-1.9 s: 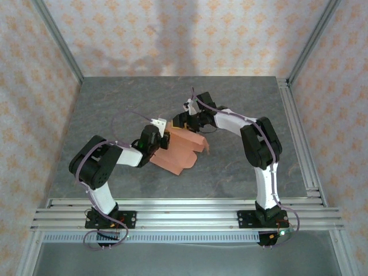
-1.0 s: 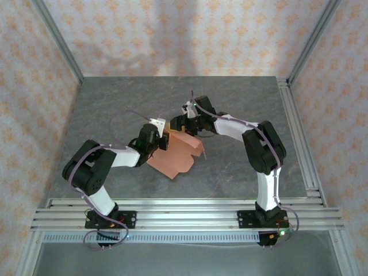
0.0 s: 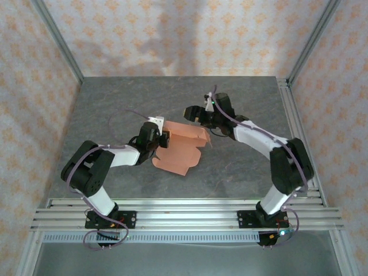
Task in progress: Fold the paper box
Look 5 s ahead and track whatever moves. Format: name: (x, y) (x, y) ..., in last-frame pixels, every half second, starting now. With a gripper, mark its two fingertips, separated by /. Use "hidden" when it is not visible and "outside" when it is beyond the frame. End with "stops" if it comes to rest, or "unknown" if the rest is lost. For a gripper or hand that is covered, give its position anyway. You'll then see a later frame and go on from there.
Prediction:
salmon-pink paper box: (180, 146) (178, 127) (175, 114) (176, 115) (176, 117) (177, 119) (176, 120) (170, 120) (167, 123) (163, 128) (161, 132)
robot's left gripper: (167, 132)/(167, 132) (161, 124)/(162, 124) (165, 114)/(165, 114) (166, 114)/(166, 114) (165, 114)/(165, 113) (162, 115)/(162, 115) (159, 116)/(159, 116) (154, 116)/(155, 116) (146, 117)/(146, 117) (143, 123)/(143, 123) (142, 123)/(142, 123)
robot's right gripper: (185, 114)/(196, 118) (218, 110)/(229, 115) (204, 111)/(211, 117) (189, 102)/(194, 107) (189, 104)/(191, 106) (191, 109)/(191, 109) (191, 111)/(191, 111) (190, 108)/(200, 112) (192, 101)/(205, 103) (160, 95)/(176, 93) (156, 103)/(168, 102)

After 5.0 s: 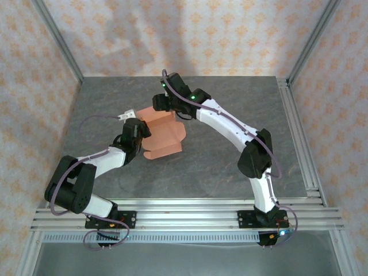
salmon-pink paper box: (161, 132) (160, 132) (160, 132) (161, 132) (166, 133) (170, 133) (169, 136) (168, 137) (170, 135) stops
robot's left gripper: (142, 123)/(142, 123) (141, 123)/(142, 123) (141, 124)/(141, 123) (141, 124)/(141, 124) (148, 128)/(148, 128) (155, 125)/(155, 125) stops
robot's right gripper: (156, 103)/(168, 102) (160, 108)/(165, 108) (159, 107)/(165, 107) (161, 107)/(173, 106) (196, 98)/(207, 99) (189, 110)/(195, 109) (180, 120)/(185, 117) (178, 122)/(184, 118) (179, 126)/(184, 121) (177, 123)/(182, 119) (177, 119)/(181, 116)

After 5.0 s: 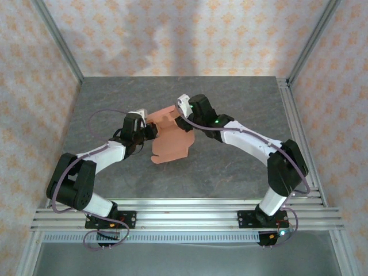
robot's right gripper: (177, 119)/(181, 116) (176, 118)/(179, 116) (178, 114)/(178, 114) (175, 114)/(178, 112) (175, 113)/(177, 111) (175, 113)/(178, 111) (177, 111)/(178, 111) (178, 110)/(178, 110) (178, 111)/(179, 110) (174, 116)/(181, 110) (173, 118)/(188, 107)

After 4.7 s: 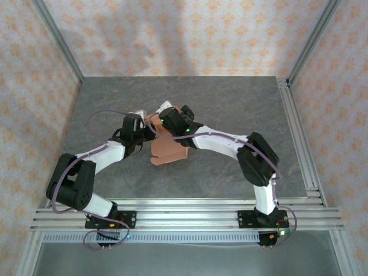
salmon-pink paper box: (169, 135) (170, 134) (171, 133) (172, 134) (171, 134) (171, 129) (165, 124) (161, 122) (157, 120) (158, 119) (163, 118)
robot's left gripper: (154, 129)/(155, 129) (156, 126)/(156, 126) (157, 127)/(157, 127) (158, 127)/(158, 127) (159, 128)/(159, 128) (156, 127)/(156, 127) (151, 131)/(151, 130) (145, 131)/(146, 131) (144, 132)/(144, 132) (144, 132)/(144, 132) (142, 137)/(146, 126)
robot's right gripper: (171, 120)/(184, 109) (174, 119)/(189, 109) (181, 119)/(192, 111) (179, 120)/(186, 112) (181, 120)/(185, 115) (185, 113)/(198, 107) (192, 114)/(209, 113) (167, 123)/(184, 122) (172, 124)/(189, 122) (166, 126)/(176, 126) (172, 127)/(172, 127)

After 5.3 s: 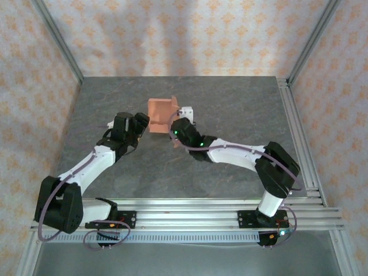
salmon-pink paper box: (165, 118) (185, 132) (199, 150) (200, 150) (200, 150) (200, 150) (199, 150) (199, 149) stops
robot's left gripper: (137, 134)/(146, 119) (126, 122)/(144, 116) (141, 126)/(160, 125) (152, 134)/(170, 136) (161, 145)/(177, 145) (166, 155)/(179, 154) (169, 156)/(181, 154) (170, 156)/(182, 154) (171, 156)/(182, 154) (171, 156)/(182, 154) (169, 152)/(180, 150)
robot's right gripper: (177, 122)/(178, 122) (195, 123)/(195, 123) (199, 135)/(199, 135) (198, 140)/(203, 128) (196, 131)/(208, 118) (215, 128)/(233, 125) (217, 155)/(229, 156) (212, 155)/(218, 157) (213, 159)/(217, 160) (210, 157)/(213, 158) (211, 159)/(213, 159)

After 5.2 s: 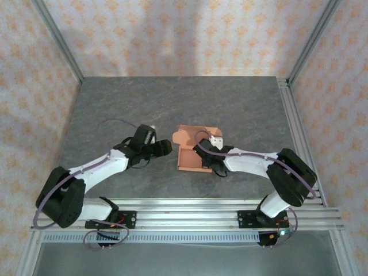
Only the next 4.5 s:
salmon-pink paper box: (197, 148) (185, 133) (174, 136) (169, 136) (172, 137) (179, 138) stops
robot's left gripper: (157, 150)/(170, 147) (157, 150)/(166, 144) (168, 147)/(177, 143) (164, 150)/(173, 144) (158, 148)/(168, 143) (139, 148)/(150, 142) (135, 150)/(147, 143) stops
robot's right gripper: (212, 159)/(213, 159) (193, 140)/(194, 140) (180, 137)/(180, 137) (175, 137)/(176, 136) (185, 136)/(186, 136) (198, 141)/(199, 141) (196, 144)/(202, 143) (197, 140)/(202, 140) (198, 142)/(199, 142) (197, 141)/(198, 141)

